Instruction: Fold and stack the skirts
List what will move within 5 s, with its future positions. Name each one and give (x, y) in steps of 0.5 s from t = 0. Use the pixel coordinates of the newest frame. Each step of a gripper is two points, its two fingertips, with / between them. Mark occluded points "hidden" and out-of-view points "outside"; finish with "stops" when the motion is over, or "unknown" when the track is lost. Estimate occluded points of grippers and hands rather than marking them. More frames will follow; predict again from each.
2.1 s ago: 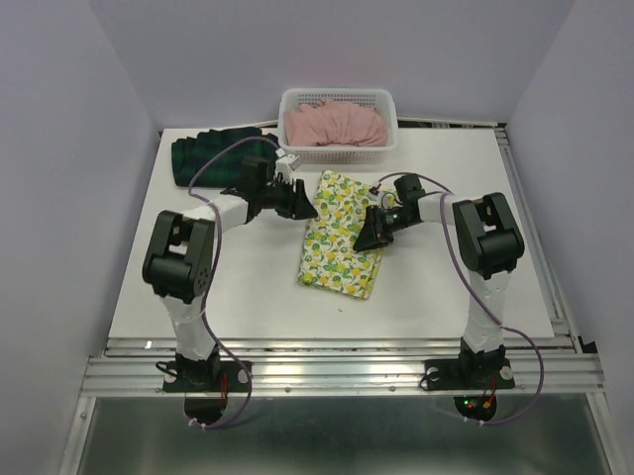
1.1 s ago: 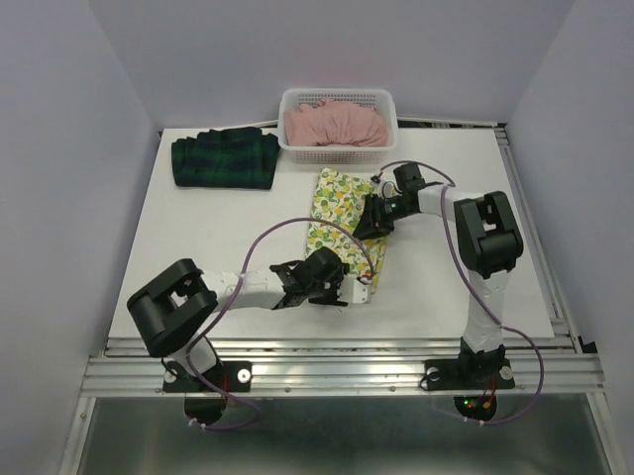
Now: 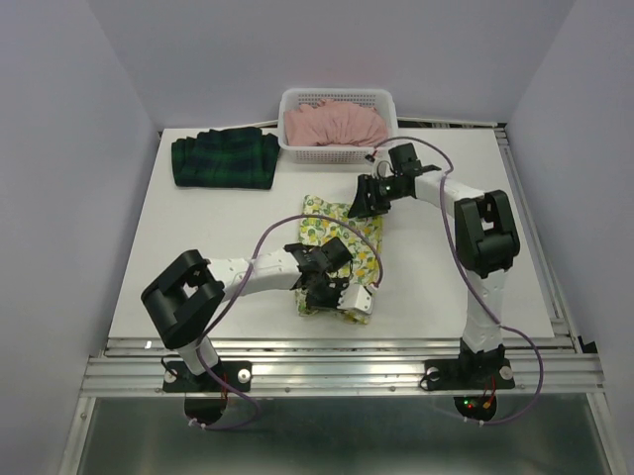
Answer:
lemon-print skirt: (341, 259) (342, 266) (343, 266) (343, 271) (343, 274) stops
robot's left gripper: (328, 309)/(328, 309) (330, 311)/(330, 311) (341, 274)/(340, 274) (344, 251)/(344, 252) (338, 221)/(339, 236) (325, 234)/(334, 251) (340, 240)/(346, 261) (331, 249)/(332, 258) (326, 241)/(327, 250) (336, 240)/(337, 253) (328, 260)/(329, 261)
robot's right gripper: (347, 216)/(358, 216) (347, 210)/(357, 208) (349, 232)/(351, 230) (343, 247)/(344, 246) (343, 250)/(345, 249) stops

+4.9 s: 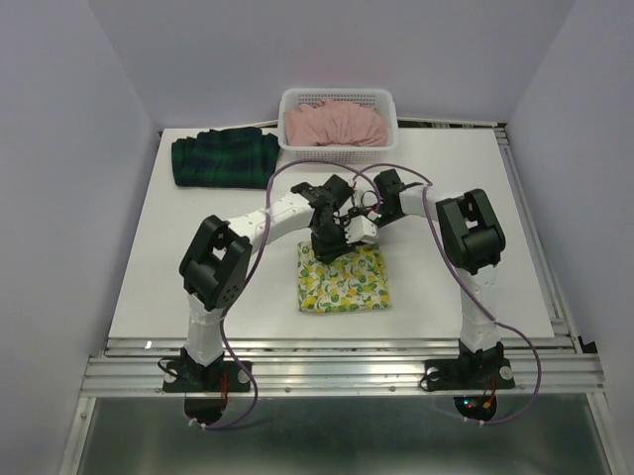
lemon-print skirt: (343, 277) (342, 276) (340, 272) (339, 268) (343, 263) (343, 264) (343, 265) (343, 265) (342, 264) (342, 262) (301, 232)
robot's left gripper: (329, 254)/(330, 264) (328, 253)/(328, 253) (326, 248)/(326, 248) (330, 244)/(330, 244) (334, 238)/(334, 238) (317, 227)/(324, 246) (273, 239)/(297, 247) (299, 256)/(316, 250) (313, 259)/(323, 253) (313, 251)/(314, 250) (272, 221)/(274, 222)
robot's right gripper: (344, 253)/(346, 252) (344, 254)/(345, 253) (343, 254)/(345, 253) (386, 228)/(393, 228) (368, 256)/(373, 260) (360, 260)/(365, 263) (360, 260)/(365, 264) (361, 260)/(366, 263) (361, 260)/(366, 263) (360, 260)/(365, 263) (363, 247)/(377, 249)

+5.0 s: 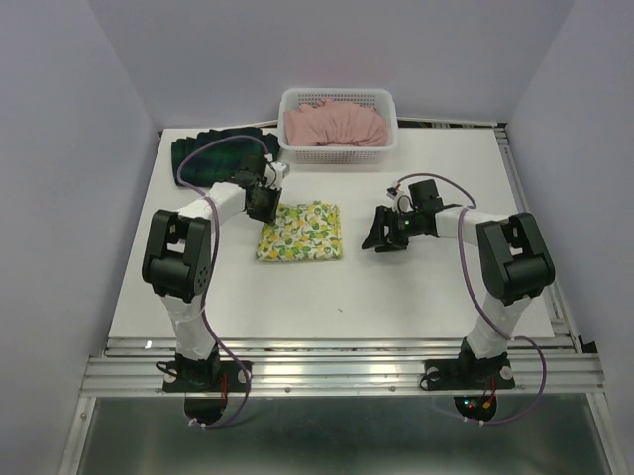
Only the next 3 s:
lemon-print skirt: (301, 233) (272, 190) (246, 162) (231, 152) (224, 150) stops
robot's left gripper: (272, 221)/(274, 221) (249, 166)/(251, 167) (223, 137)/(225, 138) (205, 128)/(207, 129) (190, 136)/(209, 144) (149, 90)/(184, 98) (194, 188)/(226, 197)
robot's right gripper: (363, 247)/(377, 249) (361, 243)/(382, 246) (362, 243)/(384, 246) (362, 244)/(384, 246) (364, 245)/(386, 247) (388, 219)/(414, 220) (402, 228)/(431, 224)

